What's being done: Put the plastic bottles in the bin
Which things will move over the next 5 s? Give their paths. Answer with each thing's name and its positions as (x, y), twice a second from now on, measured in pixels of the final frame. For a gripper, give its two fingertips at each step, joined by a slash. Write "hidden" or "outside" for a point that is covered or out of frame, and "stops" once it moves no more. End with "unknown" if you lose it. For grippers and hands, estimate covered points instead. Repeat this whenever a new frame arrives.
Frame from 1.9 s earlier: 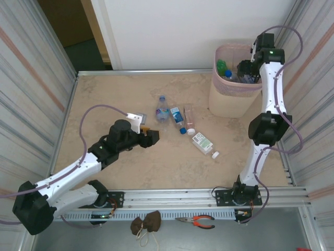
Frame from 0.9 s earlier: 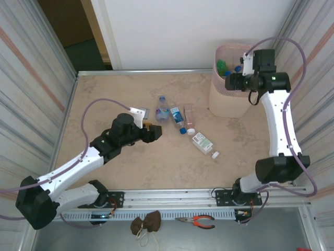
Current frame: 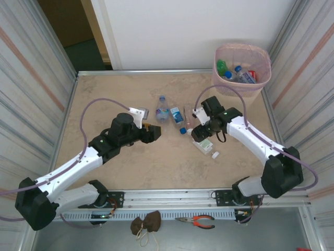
square clear bottle with white-green label: (205, 145) (205, 145) (205, 145) (205, 145) (206, 143) (210, 122) (217, 83) (234, 55) (237, 57) (239, 58) (242, 59)
robot's right gripper: (196, 136)/(207, 128) (192, 142)/(203, 133) (194, 145)/(204, 137) (195, 144)/(204, 137) (197, 140)/(206, 133) (201, 114)/(213, 110) (216, 67)/(225, 70) (247, 43)/(247, 55) (259, 47)/(256, 61) (256, 56)/(253, 69) (255, 52)/(251, 68)

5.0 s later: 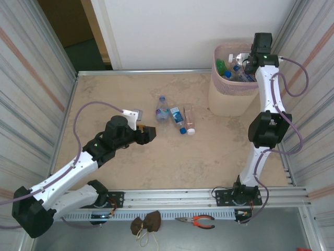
square clear bottle with white-green label: (242, 59) (238, 61) (237, 62) (237, 64) stops
robot's left gripper: (146, 127)/(156, 129) (146, 128)/(156, 131) (146, 127)/(156, 130) (148, 129)/(158, 131) (148, 129)/(158, 131) (149, 123)/(160, 125) (150, 115)/(161, 116) (153, 114)/(167, 115) (153, 113)/(168, 114) (154, 116)/(166, 117) (153, 117)/(164, 118)
robot's right gripper: (255, 52)/(252, 67) (253, 48)/(250, 65) (252, 40)/(254, 50) (240, 48)/(243, 57) (242, 48)/(246, 57) (248, 51)/(253, 61) (248, 73)/(256, 82) (247, 83)/(255, 92) (247, 85)/(256, 94) stops

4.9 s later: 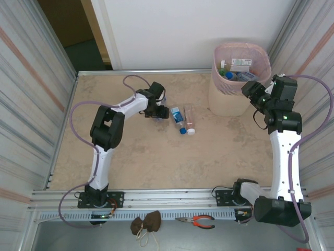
clear bottle with colourful label: (160, 109) (165, 105) (170, 102) (174, 103) (177, 106) (190, 100) (216, 82) (236, 68) (241, 68) (245, 67) (248, 67)
robot's left gripper: (154, 116)/(165, 117) (154, 110)/(165, 111) (159, 106)/(167, 110) (171, 112)/(176, 120) (173, 115)/(178, 124) (172, 114)/(179, 124) (167, 111)/(175, 124) (166, 111)/(174, 124) (165, 111)/(173, 123) (165, 113)/(174, 125) (164, 114)/(172, 125)
robot's right gripper: (247, 87)/(255, 95) (238, 85)/(246, 93) (208, 92)/(217, 96) (187, 90)/(197, 92) (184, 89)/(190, 91) (184, 89)/(188, 90) (205, 74)/(209, 76) (255, 51)/(258, 54) (265, 49)/(268, 52) (261, 51)/(265, 54) (262, 50)/(269, 57)

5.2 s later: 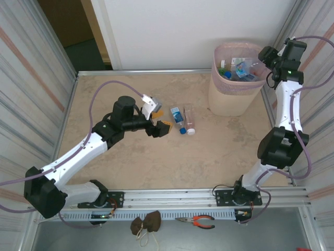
clear bottle with blue label and blue cap: (177, 118) (177, 118) (177, 118) (177, 118) (177, 118) (177, 118) (177, 118) (176, 119) (172, 121) (170, 122) hidden
robot's left gripper: (164, 114)/(172, 126) (163, 115)/(172, 126) (164, 115)/(172, 126) (164, 115)/(172, 125) (163, 114)/(173, 121) (163, 118)/(175, 119) (171, 117)/(182, 116) (170, 118)/(181, 116) (168, 122)/(179, 119) (163, 129)/(174, 127) (162, 136)/(173, 135)
robot's right gripper: (265, 53)/(274, 59) (268, 46)/(276, 51) (242, 57)/(248, 60) (243, 57)/(249, 60) (249, 53)/(257, 57) (248, 69)/(256, 73) (248, 72)/(256, 76) (248, 71)/(257, 75) (248, 72)/(257, 75) (248, 72)/(256, 75) (245, 72)/(254, 75)

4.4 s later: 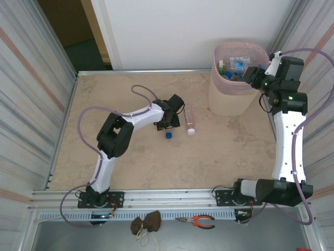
clear bottle with blue label and blue cap: (170, 122) hidden hidden hidden hidden (187, 91) (188, 101) (188, 103) (189, 101) (199, 89) (225, 66)
robot's left gripper: (163, 127)/(175, 125) (162, 133)/(174, 132) (163, 136)/(171, 136) (164, 135)/(169, 135) (171, 119)/(175, 120) (182, 109)/(184, 113) (184, 118)/(184, 125) (184, 122)/(183, 129) (184, 121)/(183, 128) (177, 112)/(177, 130) (173, 112)/(176, 129)
robot's right gripper: (248, 72)/(256, 75) (246, 72)/(255, 75) (245, 72)/(253, 75) (244, 72)/(252, 75) (237, 74)/(245, 77) (221, 80)/(229, 74) (197, 110)/(200, 89) (185, 118)/(184, 102) (184, 115)/(184, 102) (191, 97)/(195, 87) (226, 59)/(233, 56)

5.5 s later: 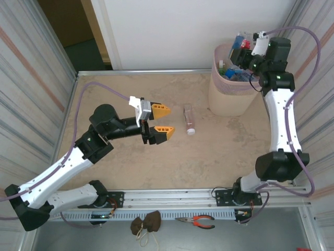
clear bottle with blue label and blue cap: (239, 52) (230, 55) (226, 58) (223, 61) (222, 63) stops
slim bottle with reddish label and white cap: (189, 119) (189, 119) (189, 119) (189, 119) (189, 119) (189, 119) (189, 119) hidden hidden hidden (186, 111)
robot's left gripper: (171, 112)/(174, 129) (170, 113)/(174, 129) (167, 112)/(171, 128) (166, 112)/(171, 128) (166, 112)/(171, 128) (170, 111)/(178, 119) (174, 120)/(183, 123) (180, 128)/(191, 129) (185, 132)/(196, 132) (186, 134)/(193, 134) (181, 131)/(188, 131)
robot's right gripper: (234, 52)/(241, 53) (224, 56)/(231, 57) (220, 60)/(228, 61) (220, 59)/(230, 59) (221, 57)/(233, 58) (225, 58)/(237, 58) (243, 73)/(256, 75) (242, 76)/(254, 78) (241, 76)/(253, 77) (241, 76)/(252, 77) (237, 76)/(248, 78)

